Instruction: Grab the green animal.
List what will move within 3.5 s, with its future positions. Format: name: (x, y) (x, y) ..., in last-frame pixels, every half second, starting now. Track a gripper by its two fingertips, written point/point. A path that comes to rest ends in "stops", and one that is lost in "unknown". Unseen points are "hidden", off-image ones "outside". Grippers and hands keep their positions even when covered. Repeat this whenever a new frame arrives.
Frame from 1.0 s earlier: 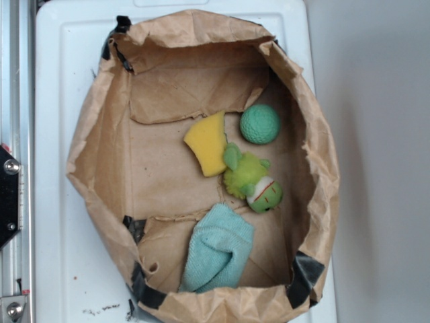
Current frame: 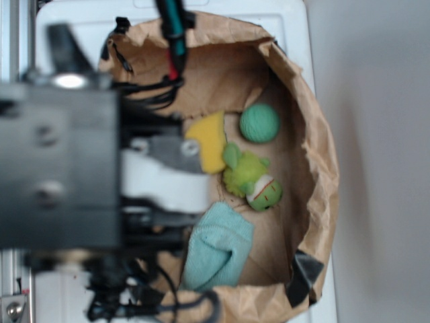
green plush animal: (251, 178) (251, 178) (251, 178) hidden hidden hidden hidden (224, 136)
robot's right gripper: (150, 125)/(153, 216) (237, 105)/(214, 182) (277, 120)/(242, 183) (275, 134)/(236, 184) (290, 132)/(251, 177) (303, 142)/(273, 176) (291, 137)/(270, 166) (267, 100)/(250, 139)

